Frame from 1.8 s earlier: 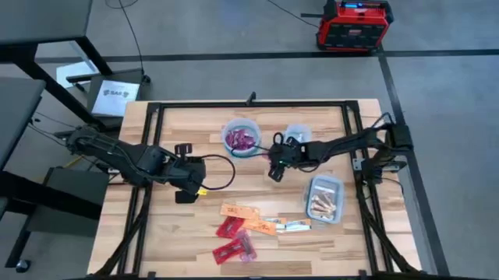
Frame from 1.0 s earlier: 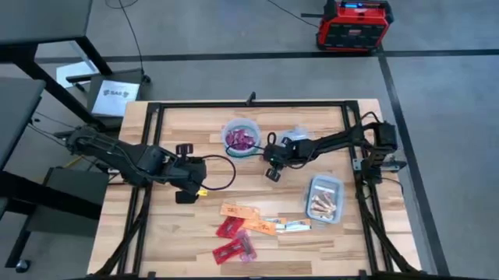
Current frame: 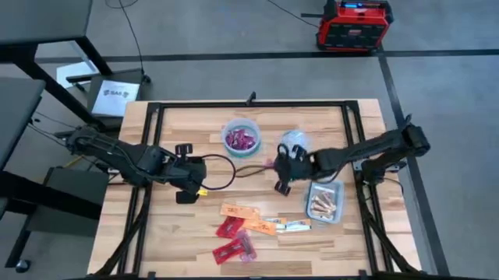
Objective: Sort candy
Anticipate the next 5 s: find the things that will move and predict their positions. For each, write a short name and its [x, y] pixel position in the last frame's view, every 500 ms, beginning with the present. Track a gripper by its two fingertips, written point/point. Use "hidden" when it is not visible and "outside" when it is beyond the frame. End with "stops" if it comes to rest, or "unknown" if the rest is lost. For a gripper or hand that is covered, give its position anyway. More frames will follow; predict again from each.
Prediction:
purple candy packet: [280, 166] [279, 176] stops
right gripper: [281, 168]/[283, 165] [279, 177]/[280, 169] [286, 164]/[292, 148] [288, 161]/[295, 145] [289, 152]/[298, 138] [291, 146]/[295, 131] [293, 140]/[292, 125] [299, 137]/[294, 121] [306, 138]/[300, 123] [291, 173]/[288, 155] [281, 190]/[283, 171]

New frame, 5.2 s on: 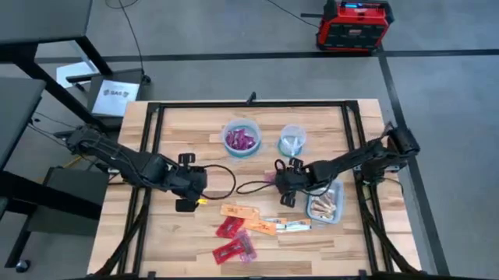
purple candy packet: [279, 178] [275, 180] [273, 182] [253, 154] [241, 137] stops
red candy packet: [230, 226] [230, 226] [230, 226] [230, 226] [230, 226] [230, 226] [230, 226] [232, 227] [241, 223] [243, 191] [244, 159]
left gripper: [200, 194]/[200, 175] [200, 194]/[200, 175] [200, 194]/[200, 175] [196, 177]/[195, 162] [194, 169]/[193, 157] [205, 192]/[206, 177] [222, 226]/[226, 208] [233, 236]/[238, 222] [238, 225]/[239, 222] [238, 192]/[239, 188] [239, 158]/[239, 155]
right gripper: [280, 190]/[283, 171] [278, 181]/[278, 177] [275, 184]/[275, 180] [256, 154]/[256, 151] [248, 137]/[248, 130] [261, 166]/[263, 150] [276, 211]/[278, 196] [279, 224]/[284, 210] [272, 225]/[277, 212] [273, 221]/[277, 207] [273, 217]/[277, 202]

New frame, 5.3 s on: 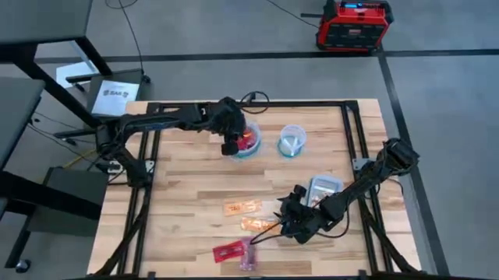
red candy packet: [228, 251] [228, 251] [228, 251] [230, 250] [232, 248] [234, 247] [234, 184] [242, 138] stops
left gripper: [239, 138]/[239, 135] [228, 190]/[231, 181] [217, 242]/[223, 226] [219, 251]/[224, 239] [225, 250]/[227, 242] [230, 249]/[231, 246] [228, 187]/[229, 184] [237, 140]/[237, 136] [233, 142]/[233, 133] [221, 148]/[221, 133] [212, 153]/[212, 134]
right gripper: [274, 214]/[277, 199] [275, 221]/[279, 207] [276, 227]/[280, 214] [275, 231]/[280, 218] [274, 235]/[279, 222] [273, 238]/[278, 226] [269, 232]/[274, 219] [268, 226]/[272, 213] [267, 232]/[268, 219] [261, 252]/[253, 239] [258, 255]/[253, 249]

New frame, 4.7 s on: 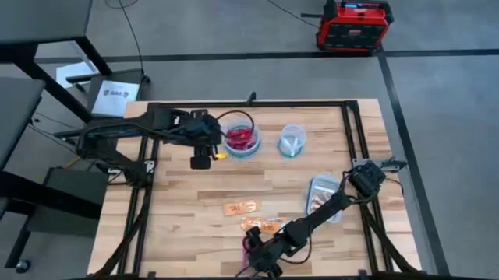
purple candy packet: [251, 254] [256, 252] [249, 199] [242, 146] [242, 132] [244, 128] stops
left gripper: [217, 150]/[217, 132] [209, 154]/[209, 135] [203, 153]/[202, 135] [196, 152]/[195, 134] [198, 153]/[196, 136] [214, 162]/[213, 147] [225, 168]/[224, 155] [233, 173]/[232, 161] [243, 180]/[242, 169] [250, 185]/[249, 174] [252, 185]/[250, 174]
right gripper: [259, 261]/[247, 247] [257, 254]/[255, 250] [249, 201]/[248, 198] [241, 149]/[241, 146] [243, 135]/[242, 131] [265, 164]/[264, 152] [267, 192]/[267, 179] [264, 216]/[263, 205] stops

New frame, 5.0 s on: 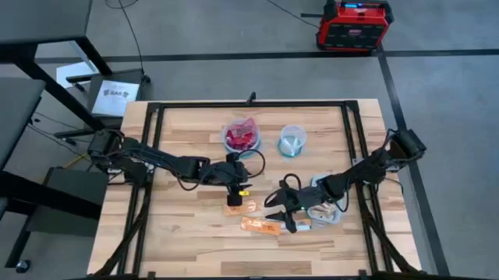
orange candy packet: [261, 226] [261, 226] [261, 226] [261, 226] [261, 226] [261, 226] [267, 220] hidden hidden [297, 142] [299, 141]
left gripper: [252, 185]/[250, 174] [252, 185]/[250, 174] [252, 186]/[250, 175] [242, 194]/[241, 184] [230, 205]/[231, 194] [228, 208]/[230, 197] [228, 202]/[230, 191] [228, 188]/[228, 176] [227, 180]/[226, 168] stops
right gripper: [265, 217]/[264, 206] [265, 217]/[264, 206] [265, 217]/[264, 206] [266, 224]/[265, 211] [265, 232]/[264, 219] [263, 228]/[263, 224] [270, 222]/[270, 219] [278, 200]/[279, 197] [287, 168]/[289, 165] [296, 141]/[297, 139] [297, 140]/[299, 138]

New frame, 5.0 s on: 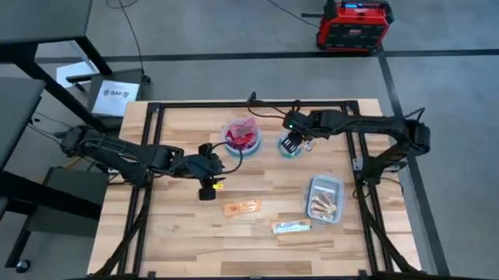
left gripper: [225, 178]/[224, 166] [225, 178]/[223, 166] [225, 179]/[224, 167] [225, 179]/[225, 167] [225, 179]/[225, 167] [225, 179]/[225, 167] [225, 180]/[224, 168] [229, 190]/[230, 177] [239, 204]/[241, 191] [243, 208]/[244, 201] [245, 210]/[246, 206]
right gripper: [297, 140]/[299, 138] [297, 140]/[299, 138] [297, 140]/[298, 137] [296, 140]/[296, 136] [294, 141]/[290, 134] [300, 139]/[294, 128] [301, 155]/[295, 142] [291, 198]/[293, 186] [286, 222]/[291, 216] [288, 224]/[291, 220] [289, 225]/[291, 222]

